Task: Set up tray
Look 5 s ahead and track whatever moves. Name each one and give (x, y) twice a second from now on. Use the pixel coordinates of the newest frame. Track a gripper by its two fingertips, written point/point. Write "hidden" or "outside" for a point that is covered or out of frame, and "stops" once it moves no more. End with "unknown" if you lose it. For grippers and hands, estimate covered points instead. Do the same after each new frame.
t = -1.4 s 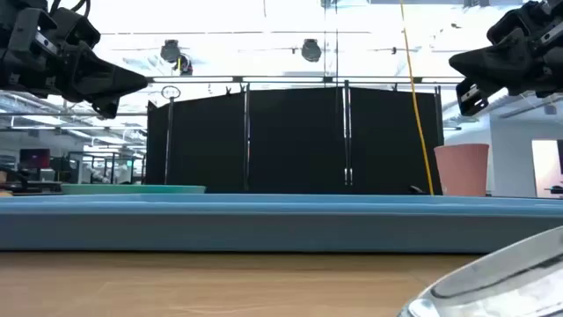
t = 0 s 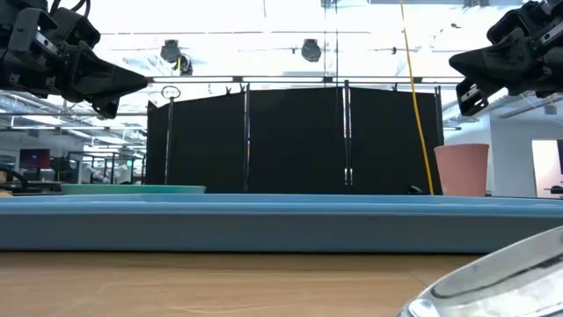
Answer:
robot's right gripper: (451, 73)/(451, 73) (451, 73)/(451, 73) (451, 73)/(451, 73) (451, 73)/(451, 73) (451, 73)/(451, 73) (451, 73)/(451, 73) (451, 69)/(451, 69) (451, 69)/(451, 69) (451, 69)/(451, 69) (448, 44)/(448, 44) (447, 45)/(447, 45)

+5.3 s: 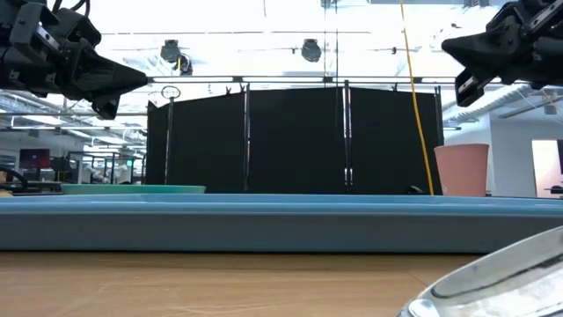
teal plate: (134, 193) (134, 193) (134, 193) (134, 193) (134, 193) (134, 193) (134, 193) (129, 191) (122, 189) (122, 184) (134, 176)
robot's left gripper: (146, 80)/(144, 77) (153, 91)/(152, 88) (145, 122)/(145, 120) (135, 147)/(135, 147) (125, 168)/(125, 169) (120, 181)/(119, 185) (120, 183)/(120, 188) (118, 188)/(119, 192) (116, 192)/(117, 197) (118, 194)/(118, 195) (126, 190)/(126, 190)
robot's right gripper: (439, 60)/(439, 60) (431, 72)/(431, 72) (430, 73)/(430, 73) (429, 74)/(429, 74) (426, 79)/(426, 79) stops

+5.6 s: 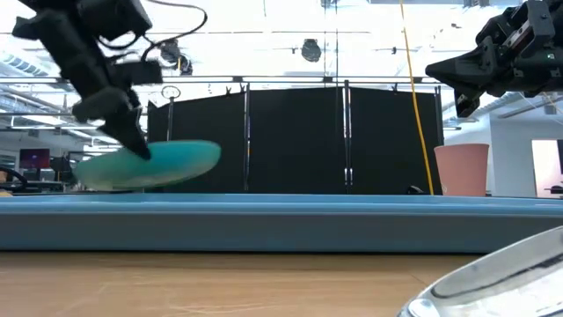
teal plate: (147, 166) (186, 131) (225, 125) (251, 137) (268, 154) (279, 164) (286, 168) (293, 172) (293, 180) (292, 187) (292, 192)
robot's left gripper: (154, 152)/(153, 152) (174, 100)/(173, 100) (193, 103)/(192, 103) (222, 121)/(221, 121) (220, 150)/(219, 150) (227, 153)/(226, 154) (223, 159)/(221, 159) (227, 154)/(222, 154) (229, 150)/(225, 150) (250, 113)/(250, 114) (241, 83)/(241, 83)
robot's right gripper: (426, 81)/(426, 81) (426, 81)/(426, 81) (424, 88)/(424, 88) (423, 92)/(423, 92) (423, 93)/(423, 93) (422, 95)/(422, 95) (422, 95)/(422, 95) (422, 95)/(422, 95) (422, 94)/(422, 94) (424, 81)/(424, 81) (441, 38)/(441, 38)

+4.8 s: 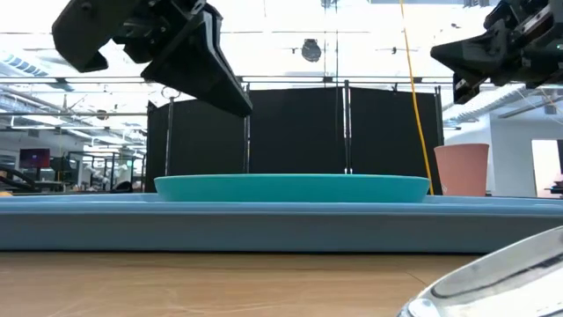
robot's left gripper: (242, 107)/(242, 108) (201, 3)/(198, 0) outside outside outside (162, 2)/outside (179, 8)/(177, 5) (187, 17)/(185, 14) (187, 19)/(185, 16) stops
robot's right gripper: (433, 56)/(433, 56) (443, 19)/(443, 19) outside outside outside outside outside outside outside outside outside

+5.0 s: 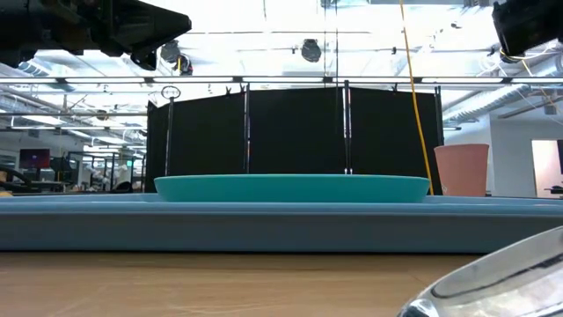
blue bowl: hidden hidden (561, 169) (544, 153) (526, 137) (475, 119) (376, 96) (323, 104) (304, 133) (300, 140) (296, 147)
robot's left gripper: (187, 22)/(185, 19) (187, 22)/(185, 19) (187, 22)/(185, 20) (187, 24)/(185, 21) (187, 25)/(185, 22) (187, 25)/(185, 23) (187, 27)/(185, 24) (186, 41)/(184, 38) (184, 51)/(182, 48) (183, 54)/(181, 51) (182, 59)/(180, 56)
robot's right gripper: outside outside outside outside outside (473, 64)/(473, 64) (384, 59)/(384, 59) (347, 83)/(347, 83) (342, 112)/(342, 112) (345, 114)/(345, 114) (345, 131)/(345, 131)

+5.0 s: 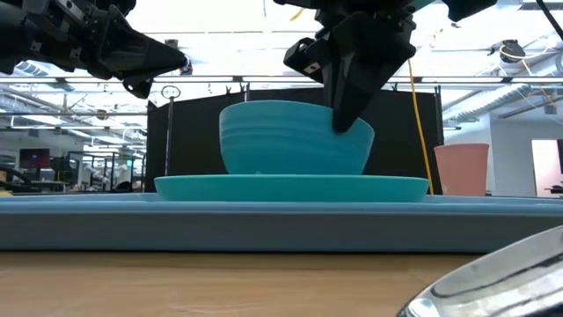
robot's right gripper: (345, 131)/(345, 131) (341, 128)/(338, 129) (333, 124)/(329, 125) (343, 82)/(339, 85) (362, 44)/(361, 45) (381, 66)/(384, 68) (409, 95)/(416, 94) (442, 120)/(453, 120) (443, 142)/(453, 141) (446, 145)/(451, 144) (448, 144)/(448, 144)

